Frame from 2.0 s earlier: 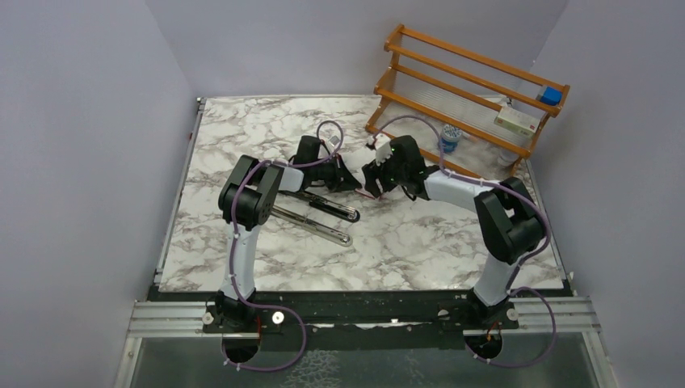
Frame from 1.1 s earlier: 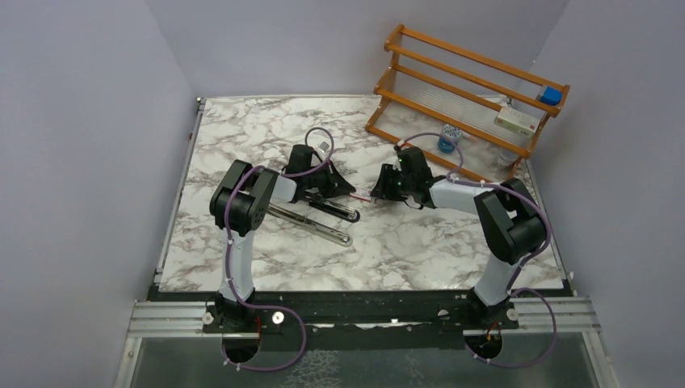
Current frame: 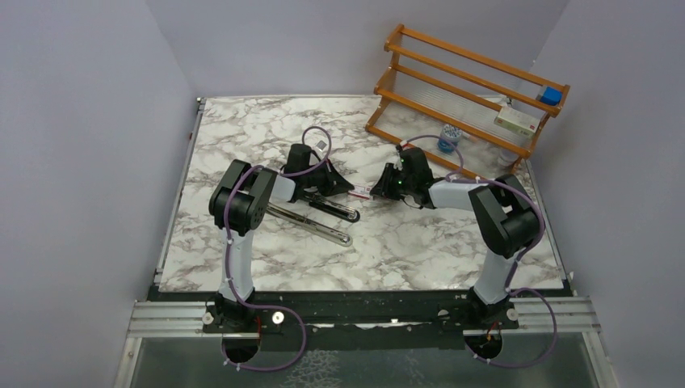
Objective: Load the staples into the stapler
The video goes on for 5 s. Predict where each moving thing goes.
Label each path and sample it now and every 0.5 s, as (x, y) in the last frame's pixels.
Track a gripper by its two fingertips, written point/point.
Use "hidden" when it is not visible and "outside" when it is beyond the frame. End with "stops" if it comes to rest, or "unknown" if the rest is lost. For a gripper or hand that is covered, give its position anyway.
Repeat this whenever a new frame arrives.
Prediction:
red and white staple box sleeve: (361, 192) (361, 191) (360, 191) (360, 191) (360, 190) (359, 189) (357, 188) (354, 187) (352, 186) (348, 182) (341, 178)
small tray of staples: (362, 192) (362, 191) (362, 191) (362, 191) (362, 190) (362, 190) (366, 190) (373, 191) (376, 191) stops
robot's left gripper: (353, 187)/(353, 187) (353, 186)/(353, 186) (353, 186)/(353, 186) (353, 186)/(353, 186) (352, 186)/(352, 186) (351, 185)/(351, 185) (350, 184)/(350, 184) (349, 184)/(349, 184) (345, 182)/(345, 181) (342, 180)/(348, 174) (331, 175)/(344, 168)
robot's right gripper: (371, 193)/(374, 193) (374, 192)/(374, 192) (370, 190)/(377, 192) (371, 190)/(375, 192) (373, 190)/(374, 190) (374, 189)/(374, 189) (381, 190)/(381, 190) (387, 190)/(387, 190) (390, 190)/(390, 190) (393, 191)/(399, 191) (393, 180)/(402, 181)

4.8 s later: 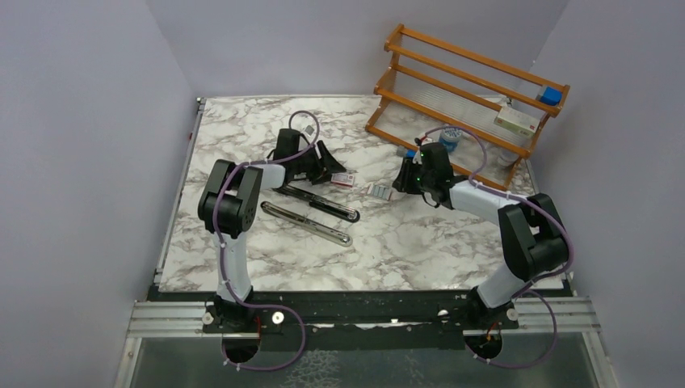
robot's left gripper: (335, 176)/(345, 169) (330, 174)/(346, 166) (324, 166)/(340, 159) (307, 157)/(328, 153) (303, 158)/(324, 155) stops
robot's right gripper: (394, 184)/(402, 184) (393, 181)/(403, 182) (393, 182)/(403, 183) (387, 183)/(397, 184) (381, 197)/(392, 198) (376, 203)/(387, 205) (376, 198)/(387, 201) (381, 193)/(392, 195) (383, 185)/(392, 185) (373, 180)/(377, 179) (375, 178)/(379, 177)

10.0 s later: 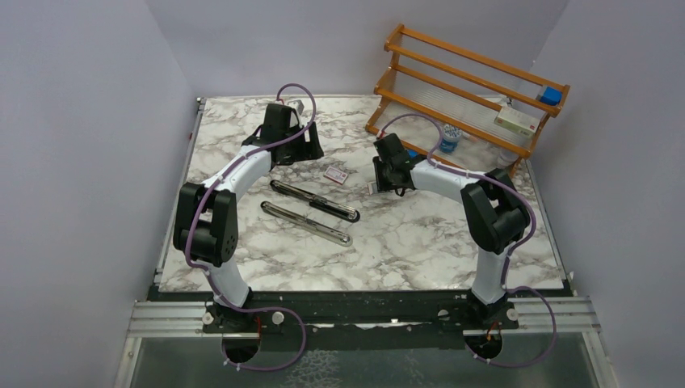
robot's left gripper: (301, 156)/(323, 154) (302, 156)/(323, 154) (302, 157)/(323, 155) (302, 157)/(323, 155) (302, 157)/(323, 155) (302, 157)/(323, 155) (302, 157)/(323, 155) (302, 157)/(323, 155) (302, 157)/(323, 155) (303, 158)/(324, 157) (351, 172)/(372, 175)
robot's right gripper: (379, 186)/(386, 185) (380, 186)/(388, 185) (381, 186)/(390, 184) (384, 186)/(393, 185) (386, 187)/(395, 186) (388, 186)/(397, 185) (390, 186)/(398, 185) (390, 186)/(398, 185) (383, 189)/(391, 188) (384, 182)/(393, 181) (393, 184)/(403, 184)

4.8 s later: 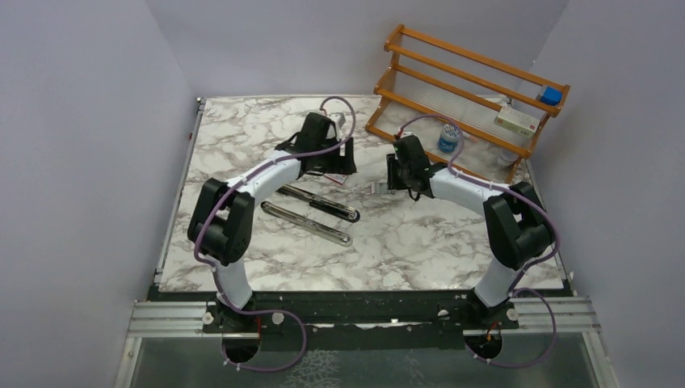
robot's left gripper: (333, 167)/(354, 169) (357, 181)/(376, 184) (360, 185)/(377, 187) (362, 185)/(375, 186) (364, 186)/(374, 186) stops
robot's right gripper: (390, 182)/(400, 181) (393, 187)/(404, 186) (394, 189)/(404, 189) (394, 183)/(403, 184) (392, 184)/(401, 185) (383, 184)/(390, 184) stops

